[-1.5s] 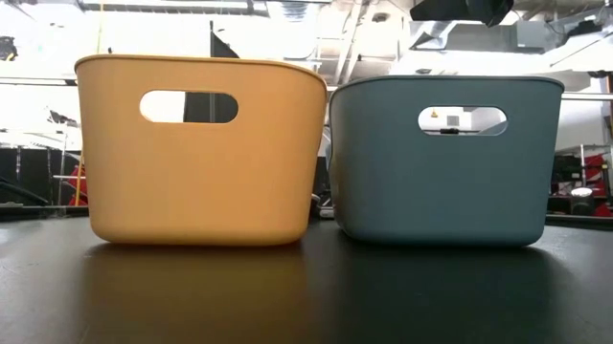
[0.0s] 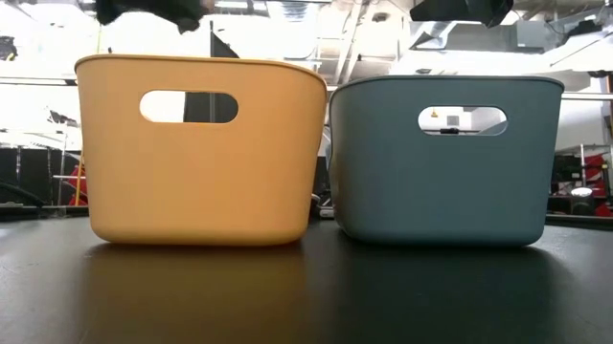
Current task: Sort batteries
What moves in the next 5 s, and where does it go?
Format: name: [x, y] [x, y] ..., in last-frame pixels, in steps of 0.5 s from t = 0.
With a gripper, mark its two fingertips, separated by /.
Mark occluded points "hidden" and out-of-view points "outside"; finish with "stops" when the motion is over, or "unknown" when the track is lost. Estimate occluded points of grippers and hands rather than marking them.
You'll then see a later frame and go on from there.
left gripper: [184, 31]/[204, 11] [181, 26]/[193, 11] [177, 21]/[183, 10] [171, 30]/[171, 22] [160, 59]/[158, 54] [153, 72]/[148, 68] [151, 57]/[147, 55] [133, 45]/[129, 46] [127, 52]/[124, 53] [129, 60]/[125, 59] [129, 60]/[125, 59]
right gripper: [411, 12]/[415, 17] outside outside outside [457, 50]/[461, 52] [473, 68]/[477, 70] [486, 81]/[490, 82] stops

